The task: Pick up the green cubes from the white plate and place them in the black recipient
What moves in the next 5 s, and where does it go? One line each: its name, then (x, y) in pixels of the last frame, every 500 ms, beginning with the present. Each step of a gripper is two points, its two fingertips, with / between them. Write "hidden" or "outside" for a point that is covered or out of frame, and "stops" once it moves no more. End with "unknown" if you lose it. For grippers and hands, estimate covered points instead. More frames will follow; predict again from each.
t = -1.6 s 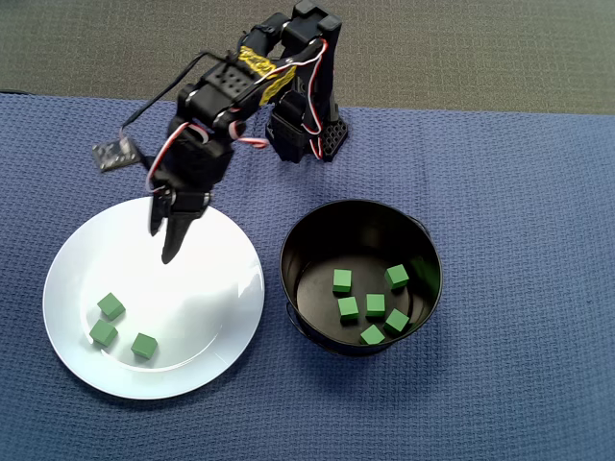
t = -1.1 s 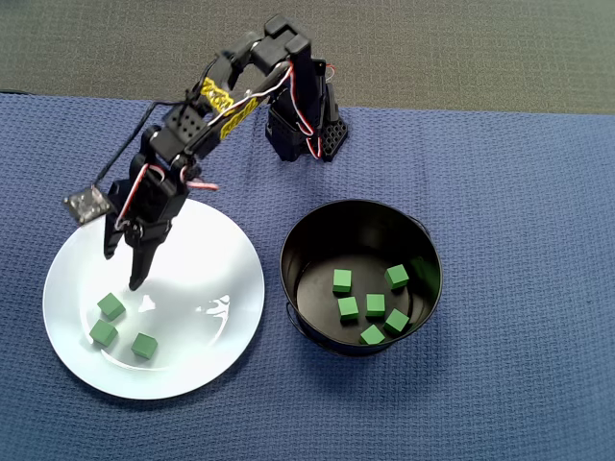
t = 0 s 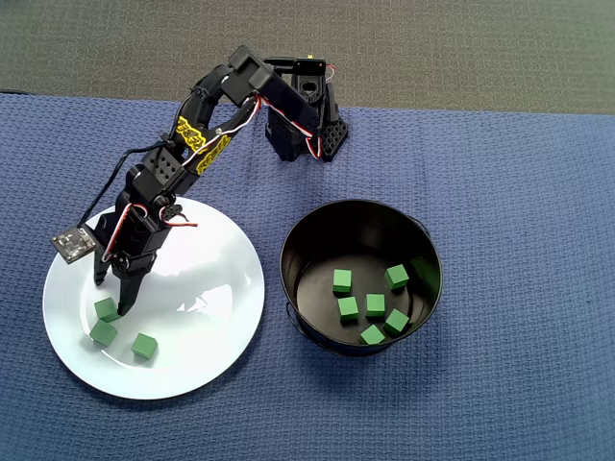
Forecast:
green cube: (107, 310) (97, 309) (87, 308) (101, 286) (120, 258) (205, 239) (318, 254) (372, 288) stops
gripper: (96, 292)/(110, 310) (82, 299)/(95, 318) (73, 299)/(85, 316) (75, 297)/(77, 300) (91, 280)/(92, 282) (184, 237)/(185, 240) (322, 234)/(326, 237) (184, 251)/(191, 260) (108, 283)/(114, 296) (110, 291)/(112, 306) (89, 299)/(97, 319)

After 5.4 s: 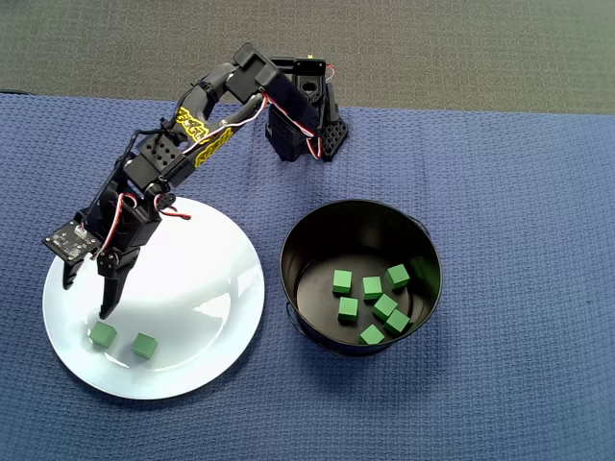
green cube: (103, 334) (103, 334) (103, 334) (103, 334) (103, 334) (103, 334) (103, 334) (103, 334) (119, 323) (189, 276) (274, 291)
gripper: (65, 296)/(87, 315) (64, 315)/(89, 332) (89, 332)/(114, 347) (84, 334)/(109, 350) (79, 331)/(104, 347) (73, 329)/(97, 345) (76, 334)/(100, 350) (82, 338)/(98, 348) (89, 339)/(92, 341) (171, 285)/(173, 287) (363, 268)/(368, 270)

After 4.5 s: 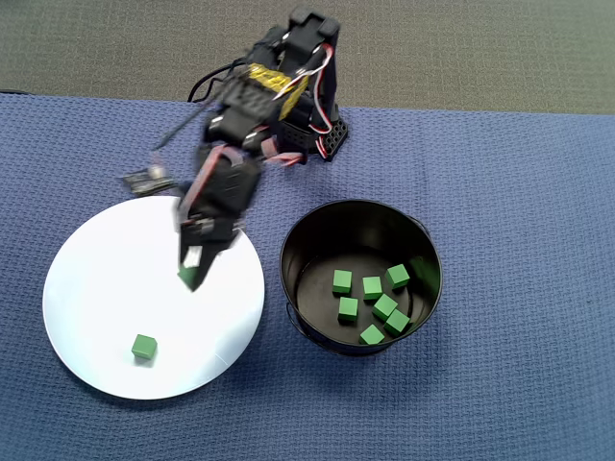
green cube: (189, 276) (274, 291) (360, 306) (377, 309) stops
green cube: (144, 347) (144, 347) (144, 347) (144, 347) (144, 347) (144, 347) (144, 347) (144, 347) (135, 338) (190, 295) (305, 259)
green cube: (384, 307) (393, 303) (401, 299) stops
gripper: (171, 285)/(173, 287) (363, 268)/(368, 270) (253, 312)/(300, 328) (153, 356)/(200, 376) (144, 357)/(190, 377) (130, 345)/(173, 366) (126, 342)/(165, 362) (122, 349)/(160, 369) (122, 350)/(125, 352) (153, 301)/(156, 304) (338, 256)/(340, 258)

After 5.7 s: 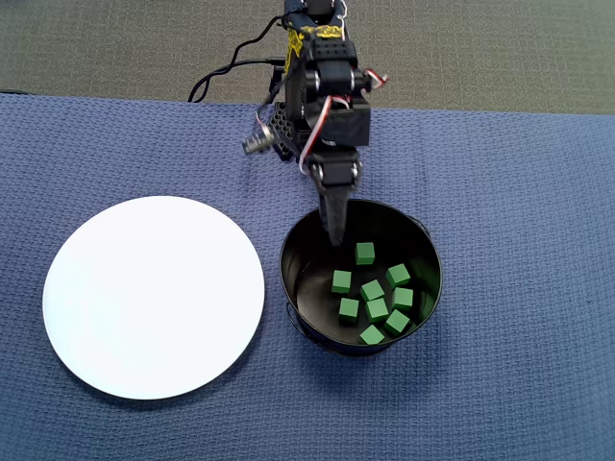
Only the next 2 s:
green cube: (372, 292) (368, 289) (357, 285) stops
green cube: (377, 309) (373, 306) (360, 303) stops
black bucket: (360, 278) (356, 274) (343, 268) stops
green cube: (403, 299) (399, 297) (387, 295) stops
gripper: (329, 233)/(334, 241) (299, 217)/(299, 217) (300, 205)/(300, 205) (305, 191)/(305, 191) (303, 179)/(303, 179)

